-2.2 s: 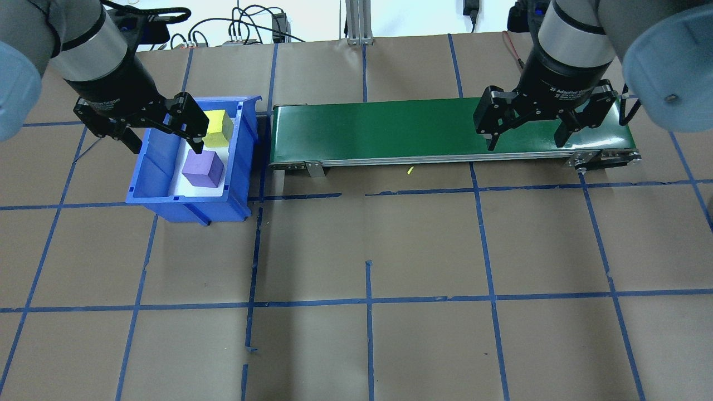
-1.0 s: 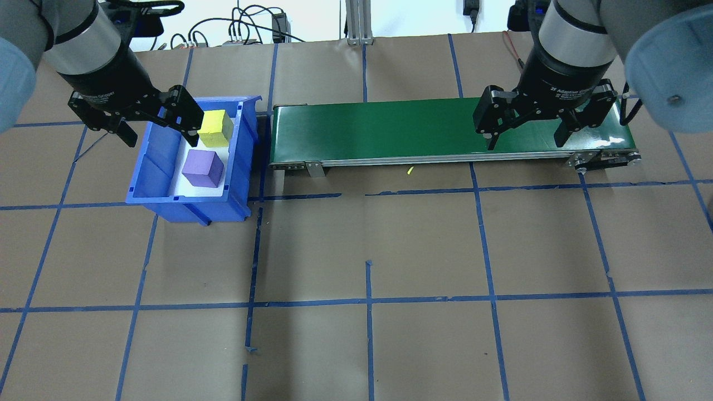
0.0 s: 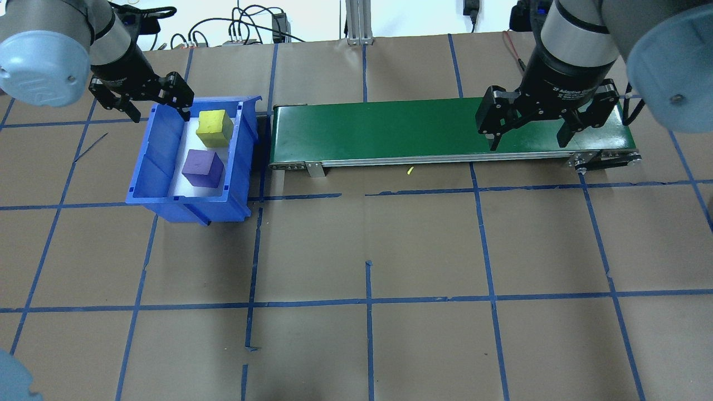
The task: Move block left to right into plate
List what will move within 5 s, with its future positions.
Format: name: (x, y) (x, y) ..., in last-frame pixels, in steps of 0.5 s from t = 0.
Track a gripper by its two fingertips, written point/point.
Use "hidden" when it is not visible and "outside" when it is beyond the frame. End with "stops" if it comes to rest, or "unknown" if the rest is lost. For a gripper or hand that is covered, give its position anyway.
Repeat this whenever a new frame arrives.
purple block: (202, 169) (202, 169) (202, 169) (202, 169) (196, 161) (208, 140) (236, 112) (282, 117) (303, 125) (314, 129) (329, 128)
robot's left gripper: (140, 119)/(187, 118) (146, 138)/(189, 136) (167, 152)/(207, 150) (186, 167)/(215, 164) (198, 172)/(206, 171) (181, 144)/(191, 144) (227, 113)/(237, 113) (288, 120)/(302, 120) (281, 127)/(320, 125) (276, 112)/(316, 109) (212, 94)/(253, 89)

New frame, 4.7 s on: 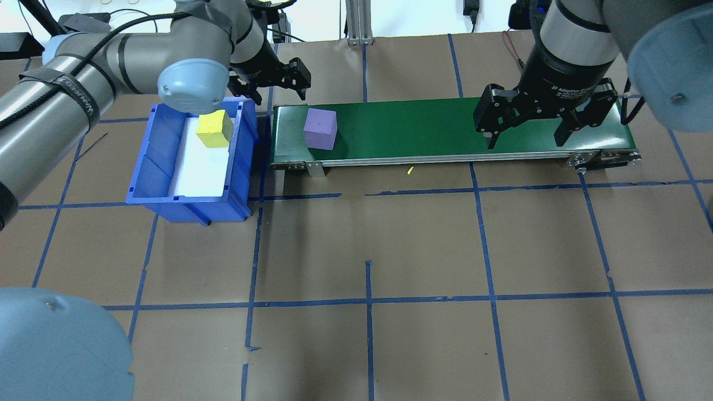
purple block: (321, 128) (335, 128) (349, 127) (363, 126) (379, 126) (394, 125) (408, 125) (422, 124) (437, 124) (451, 123) (465, 123)
yellow block: (215, 128) (215, 128) (215, 128) (214, 129) (210, 124) (199, 107) (220, 98) (263, 106) (289, 117) (299, 121) (306, 124)
robot's left gripper: (260, 102)/(301, 97) (187, 101)/(226, 96) (189, 129)/(224, 126) (200, 139)/(227, 136) (211, 131)/(219, 130) (194, 108)/(203, 107) (214, 95)/(223, 93) (262, 106)/(272, 104) (287, 118)/(296, 118) (296, 122)/(306, 121) (297, 125)/(319, 123)
robot's right gripper: (490, 144)/(554, 142) (490, 145)/(554, 143) (490, 145)/(554, 143) (490, 145)/(554, 143) (490, 145)/(554, 143) (490, 145)/(554, 143) (491, 144)/(555, 142) (488, 143)/(551, 139) (476, 135)/(531, 132) (475, 106)/(523, 111) (518, 97)/(557, 113)

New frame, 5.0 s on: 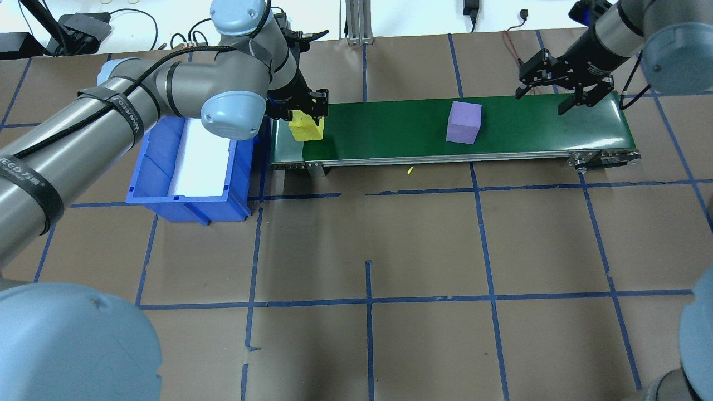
purple block: (465, 123) (479, 122) (494, 121) (509, 120) (524, 120) (538, 119) (542, 118) (553, 119) (579, 121) (639, 125) hidden
yellow block: (306, 124) (312, 131) (326, 131) (341, 130) (355, 129) (369, 128) (385, 127) (399, 127) (414, 127) (428, 126) (444, 125)
robot's left gripper: (297, 125)/(318, 123) (288, 130)/(328, 127) (243, 102)/(288, 98) (152, 108)/(208, 102) (137, 128)/(197, 124) (134, 134)/(194, 136) stops
robot's right gripper: (518, 97)/(557, 113) (528, 101)/(561, 119) (527, 104)/(560, 122) (526, 106)/(558, 124) (523, 109)/(555, 127) (524, 106)/(556, 124) (524, 107)/(556, 123) (538, 119)/(557, 126) (564, 124)/(573, 126) (650, 136)/(659, 136) outside

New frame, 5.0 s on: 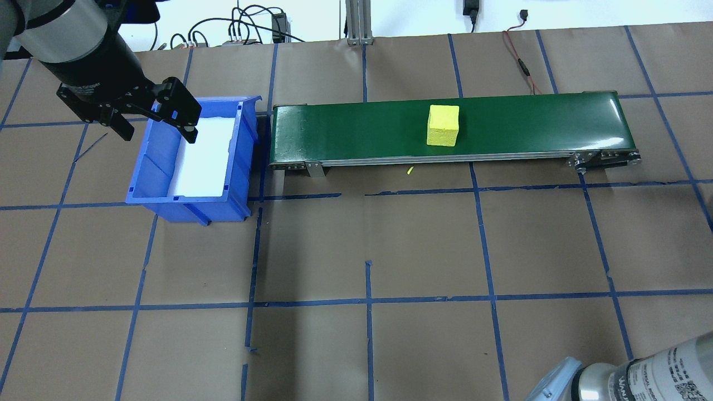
yellow block: (443, 125) (459, 125) (474, 124) (489, 123) (505, 122) (520, 122) (536, 121) (552, 121) (560, 120) (577, 124) (652, 143)
robot's right gripper: outside outside outside outside (697, 130)/outside (597, 114)/(638, 117) (547, 106)/(582, 118) (540, 106)/(572, 118) (541, 115)/(570, 125) (563, 127)/(572, 129) (647, 148)/(653, 149)

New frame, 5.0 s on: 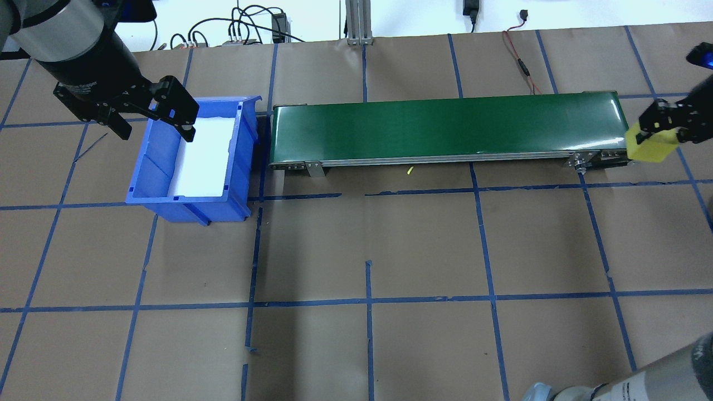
robot's right gripper: (646, 147)/(652, 149) outside outside outside outside outside outside outside (711, 86)/outside (566, 81)/(593, 35) (500, 88)/(542, 57)

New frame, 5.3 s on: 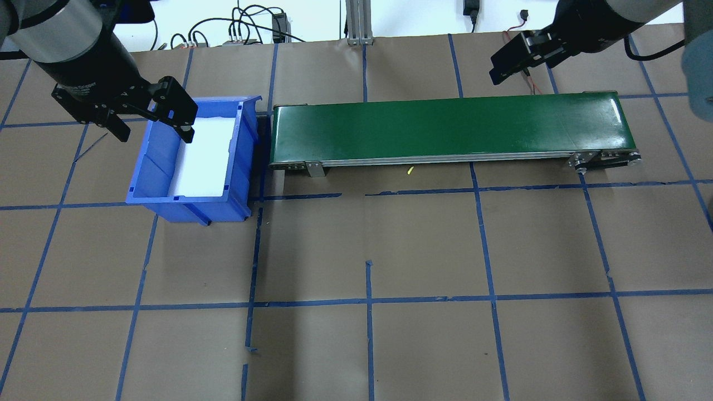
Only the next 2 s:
robot's right gripper: (494, 78)/(545, 64) (492, 65)/(549, 72) (524, 97)/(586, 100) (488, 106)/(552, 111) (474, 91)/(537, 93)

